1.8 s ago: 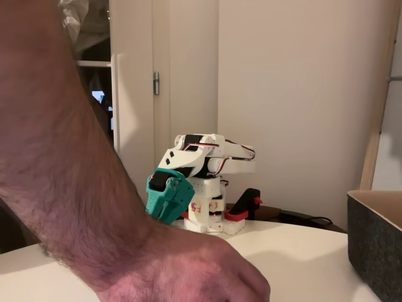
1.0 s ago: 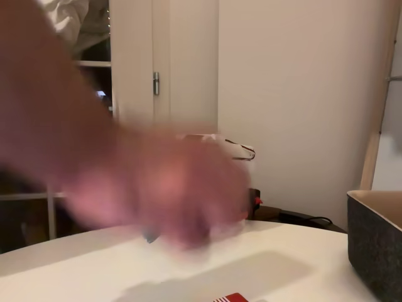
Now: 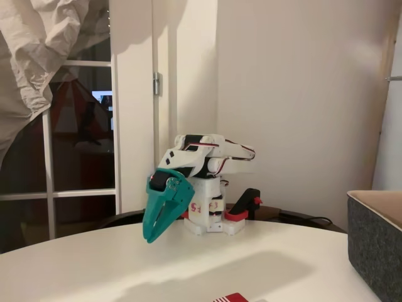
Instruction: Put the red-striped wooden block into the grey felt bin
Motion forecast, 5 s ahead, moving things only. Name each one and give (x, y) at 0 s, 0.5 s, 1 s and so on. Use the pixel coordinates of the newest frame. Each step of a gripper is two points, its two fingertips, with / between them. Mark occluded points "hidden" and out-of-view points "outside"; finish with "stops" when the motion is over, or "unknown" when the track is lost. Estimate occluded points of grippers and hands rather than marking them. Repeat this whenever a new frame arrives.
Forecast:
teal robot gripper: (150, 242)/(145, 238) (150, 242)/(145, 238) (150, 242)/(145, 238) (150, 242)/(145, 238) (150, 242)/(145, 238) (161, 210)/(158, 205) (175, 169)/(174, 164) (199, 191)/(208, 186) (225, 230)/(247, 223) (233, 254)/(262, 246) (219, 261)/(246, 253)

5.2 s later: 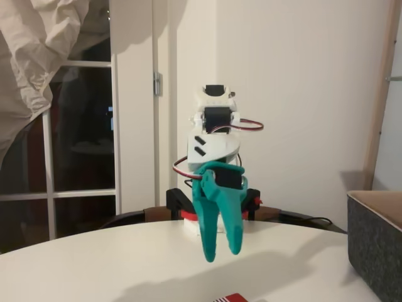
teal robot gripper: (210, 261)/(236, 254) (208, 268)/(224, 262) (214, 272)/(228, 265) (220, 276)/(232, 268) (226, 283)/(241, 276) (222, 289)/(236, 283) (187, 294)/(194, 291) (202, 296)/(212, 300) (217, 300)/(231, 301) (220, 301)/(234, 301) (222, 301)/(234, 301)

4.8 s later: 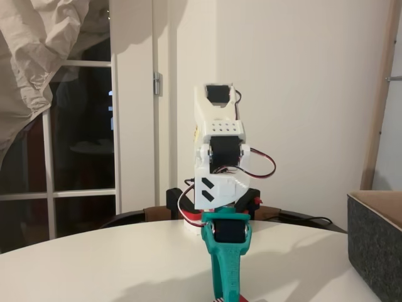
red-striped wooden block: (229, 300) (229, 300) (220, 299) (212, 298) (209, 299) hidden (205, 300) (234, 249) (336, 173) hidden (398, 220)
teal robot gripper: (219, 301)/(232, 301) (225, 301)/(236, 301) (228, 300)/(235, 301) (230, 299)/(233, 301) (231, 300)/(233, 301) (230, 301)/(232, 301) (231, 301)/(232, 301) (259, 245)/(264, 247) (342, 165)/(355, 156) (398, 151)/(401, 133) (401, 165)/(401, 132)

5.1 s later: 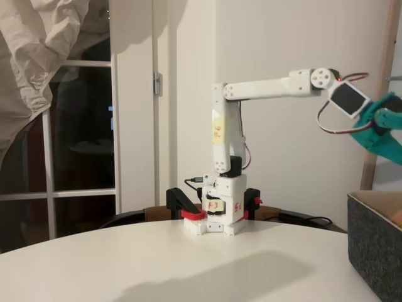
teal robot gripper: (401, 167)/(401, 131) (296, 159)/(297, 142) (214, 173)/(213, 167) (170, 220)/(159, 213) (149, 230)/(145, 225) (145, 240)/(142, 236) (145, 247)/(143, 244) (151, 249)/(151, 249) (158, 251)/(160, 254) (153, 249)/(151, 245) (138, 244)/(135, 239)

